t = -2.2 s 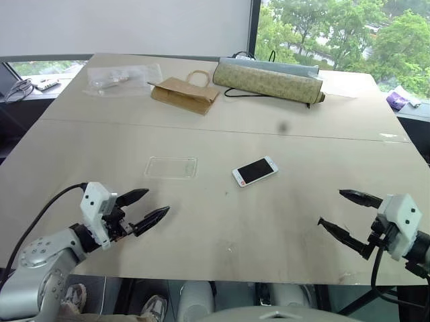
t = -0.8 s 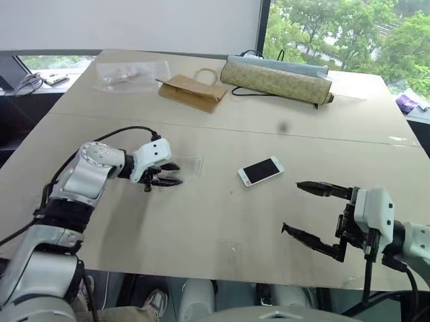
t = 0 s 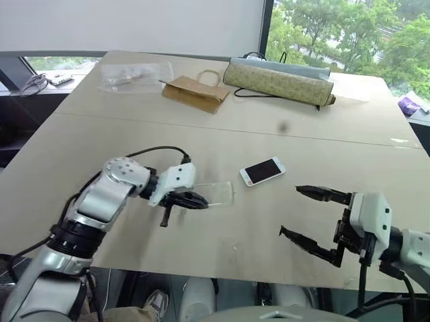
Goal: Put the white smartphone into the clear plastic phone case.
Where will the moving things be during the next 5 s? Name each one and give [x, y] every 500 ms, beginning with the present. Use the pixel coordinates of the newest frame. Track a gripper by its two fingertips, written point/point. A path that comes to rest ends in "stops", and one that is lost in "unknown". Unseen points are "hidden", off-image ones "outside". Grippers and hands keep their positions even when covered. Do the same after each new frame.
clear plastic phone case: [208, 195] [220, 197] [229, 196] [230, 195] [228, 193] stops
white smartphone: [263, 171] [264, 171] [266, 172] [265, 171] [263, 171] [263, 171] [262, 173] [262, 177] [246, 185] [240, 191] [238, 194]
left gripper: [208, 203]/[208, 207] [222, 205]/[223, 208] [233, 196]/[231, 208] [222, 186]/[224, 210] [199, 186]/[209, 215] [185, 189]/[198, 220] [184, 189]/[198, 220] [186, 188]/[201, 217] [184, 188]/[199, 214] stops
right gripper: [296, 188]/[280, 229] [297, 193]/[282, 234] [296, 191]/[281, 231] [287, 172]/[275, 208] [273, 154]/[269, 185] [264, 154]/[268, 180] [264, 158]/[269, 182] [267, 166]/[267, 189] [254, 176]/[249, 199] [248, 183]/[242, 204] [246, 184]/[241, 205]

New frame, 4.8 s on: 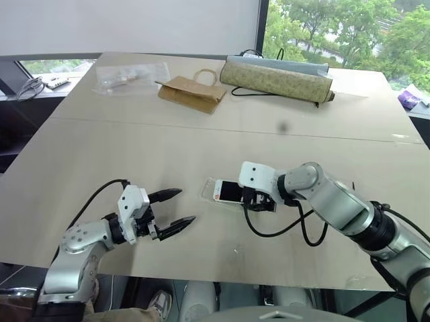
clear plastic phone case: [226, 194] [226, 198] [225, 201] [225, 201] [229, 201] [234, 200] [236, 202] [238, 203] [236, 205] [237, 207] [239, 209]
white smartphone: [239, 193] [237, 196] [234, 199] [236, 200] [241, 199] [247, 197] [252, 200] [251, 202] [243, 207] [250, 194] [270, 183]
left gripper: [182, 191]/[196, 217] [186, 185]/[198, 211] [189, 179]/[200, 205] [199, 182]/[208, 210] [206, 182]/[217, 208] [214, 180]/[229, 205] [215, 187]/[228, 213] [204, 189]/[210, 217] [212, 191]/[218, 219] [216, 195]/[220, 225] [222, 191]/[219, 219]
right gripper: [246, 184]/[242, 205] [245, 184]/[239, 205] [244, 184]/[235, 206] [267, 196]/[258, 228] [271, 194]/[259, 224] [276, 190]/[263, 217] [275, 189]/[262, 215] [265, 195]/[253, 223] [255, 197]/[246, 224] [261, 186]/[252, 210] [281, 175]/[270, 200]

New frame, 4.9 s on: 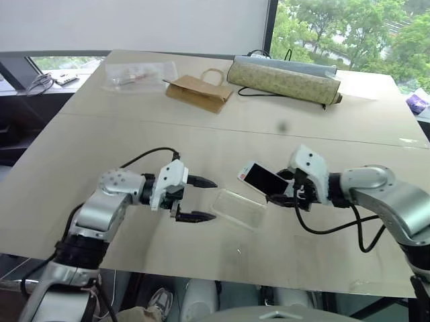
clear plastic phone case: [239, 209] [239, 209] [239, 213] [233, 207] [234, 205] [253, 195] [253, 188] stops
white smartphone: [266, 182] [288, 188] [288, 190] [293, 189] [297, 192] [303, 187] [298, 182] [284, 185] [267, 190] stops
left gripper: [218, 187]/[216, 217] [237, 209]/[232, 227] [232, 221]/[232, 223] [229, 209]/[226, 223] [231, 212]/[229, 218] [250, 204]/[250, 207] [251, 192]/[250, 199] [237, 181]/[238, 205] [198, 195]/[210, 217] [201, 192]/[212, 214] [203, 188]/[212, 212]
right gripper: [277, 174]/[266, 199] [298, 180]/[288, 207] [298, 182]/[287, 209] [303, 181]/[291, 208] [308, 184]/[295, 210] [314, 179]/[302, 206] [308, 173]/[297, 201] [293, 173]/[288, 201] [276, 178]/[275, 203] stops

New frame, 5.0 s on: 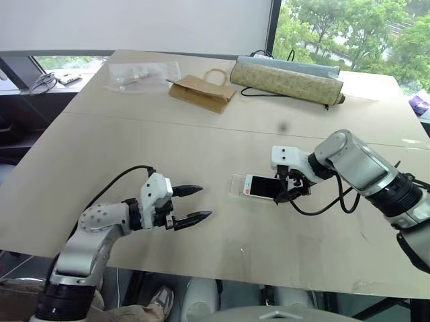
left gripper: [203, 188]/[212, 212] [191, 188]/[200, 213] [192, 184]/[202, 207] [193, 184]/[204, 207] [196, 180]/[206, 203] [212, 186]/[213, 188] [220, 187]/[221, 190] [226, 187]/[227, 190] [228, 186]/[228, 189] stops
right gripper: [277, 176]/[275, 201] [277, 176]/[274, 201] [276, 176]/[273, 202] [269, 174]/[270, 204] [272, 162]/[269, 192] [254, 174]/[254, 177] [248, 184]/[248, 187] [246, 190]/[245, 193] [241, 181]/[241, 184] [245, 180]/[245, 182] [244, 182]/[244, 185]

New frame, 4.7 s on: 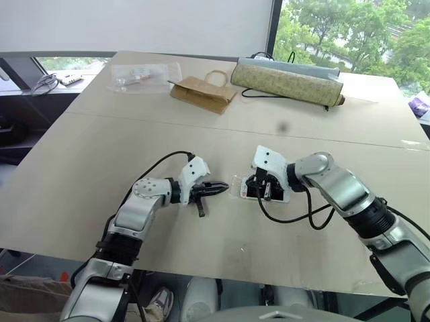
right gripper: [245, 181]/[245, 184] [244, 183]/[244, 186] [242, 185]/[242, 188] [251, 174]/[251, 177] [255, 171]/[255, 173] [253, 177]/[253, 180] [252, 185]/[252, 187] [250, 192]/[250, 195] [249, 195]/[249, 198] [245, 195]/[245, 198] [245, 179]/[245, 182]

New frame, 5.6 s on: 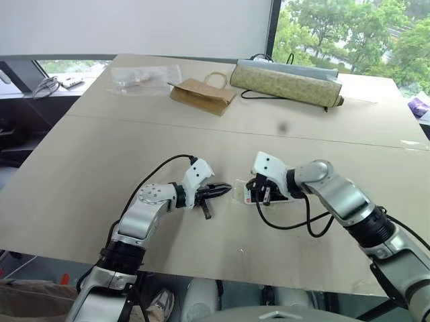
white smartphone: [269, 192] [270, 191] [271, 194] [271, 195] [267, 194] [264, 194] [260, 193] stops
right gripper: [246, 184]/[246, 187] [246, 178]/[246, 181] [263, 188]/[263, 191] [304, 190]/[304, 193] [297, 193]/[297, 196] [291, 196]/[291, 199] [285, 195]/[285, 197] [279, 189]/[279, 191] [258, 188]/[258, 191] [243, 194]/[243, 197] [234, 198]/[234, 201]

